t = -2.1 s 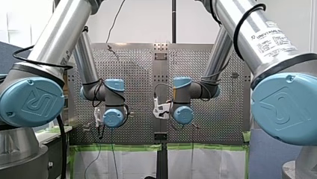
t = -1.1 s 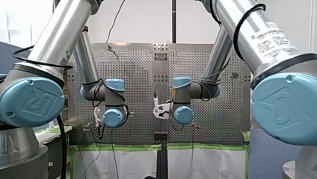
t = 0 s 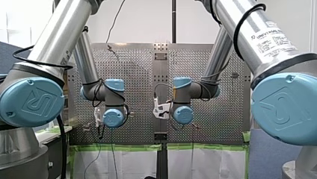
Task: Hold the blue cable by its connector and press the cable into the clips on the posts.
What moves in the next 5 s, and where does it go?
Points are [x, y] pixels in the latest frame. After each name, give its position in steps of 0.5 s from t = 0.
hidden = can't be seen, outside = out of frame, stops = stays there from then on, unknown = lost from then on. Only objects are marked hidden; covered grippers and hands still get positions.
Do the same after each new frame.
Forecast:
robot's left gripper: [125, 109] [125, 109] [125, 109] [125, 109] [125, 109] [125, 109] [123, 116] [123, 118] [123, 118] [123, 115] [126, 103]
robot's right gripper: [169, 106] [169, 106] [169, 106] [169, 106] [169, 106] [169, 106] [165, 113] [164, 120] [164, 120] [164, 120] [158, 108]

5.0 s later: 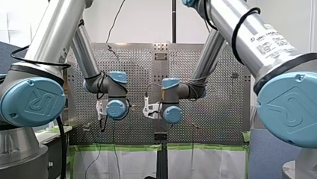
blue cable: [114, 136] [116, 128] [119, 118] [120, 108] [113, 106] [105, 107] stops
robot's left gripper: [126, 103] [127, 87] [126, 69] [120, 54] [114, 52] [106, 53] [104, 51] [102, 48] [102, 50] [101, 51] [95, 52]
robot's right gripper: [158, 108] [155, 89] [155, 66] [156, 43] [154, 49] [151, 49] [150, 50] [150, 48] [153, 49] [156, 50] [159, 51]

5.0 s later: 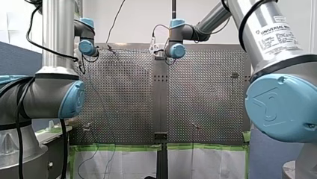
blue cable: [105, 106] [106, 105] [107, 105] [109, 105] [112, 104] [114, 103] stops
robot's left gripper: [95, 52] [98, 53] [99, 53] [98, 56] [101, 58] [104, 54] [107, 44] [108, 44] [107, 46] stops

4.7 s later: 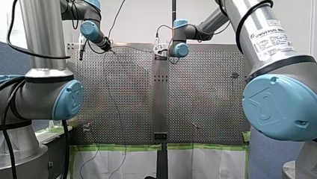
blue cable: [114, 103] [114, 103] [114, 103] [115, 103] [115, 103] [115, 103] [115, 103] [115, 103] [115, 104] [113, 110] [112, 118]
robot's left gripper: [108, 46] [108, 46] [108, 46] [114, 45] [119, 47] [122, 48] [121, 48] [119, 47] [121, 46] [125, 57] [132, 72]
robot's right gripper: [162, 51] [162, 52] [162, 52] [162, 52] [162, 52] [162, 53] [162, 53] [162, 53] [162, 54] [165, 63] [170, 74]

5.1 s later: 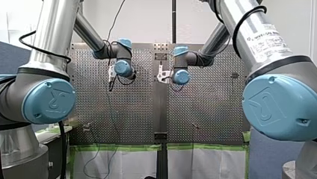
blue cable: [112, 119] [107, 117] [104, 102] [109, 96] [114, 95] [119, 94] [123, 96] [125, 101] [126, 105] stops
robot's left gripper: [134, 75] [146, 86] [156, 95] [161, 102] [167, 110] [171, 123] [174, 137] [175, 148] [178, 148] [177, 145] [183, 140]
robot's right gripper: [170, 78] [175, 100] [182, 114] [189, 131] [195, 130] [202, 130] [209, 129] [216, 125] [221, 130] [224, 129] [224, 134]

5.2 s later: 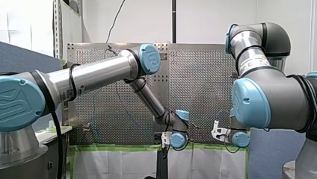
blue cable: [128, 105] [131, 103] [132, 102] [132, 102] [133, 101] [135, 101] [136, 100] stops
robot's left gripper: [186, 136] [188, 135] [191, 131] [189, 129] [189, 134] [187, 133] [184, 130] [185, 126] stops
robot's right gripper: [224, 134] [227, 131] [230, 129] [230, 128] [230, 126] [231, 129] [233, 127] [233, 124] [231, 122] [228, 121] [228, 121]

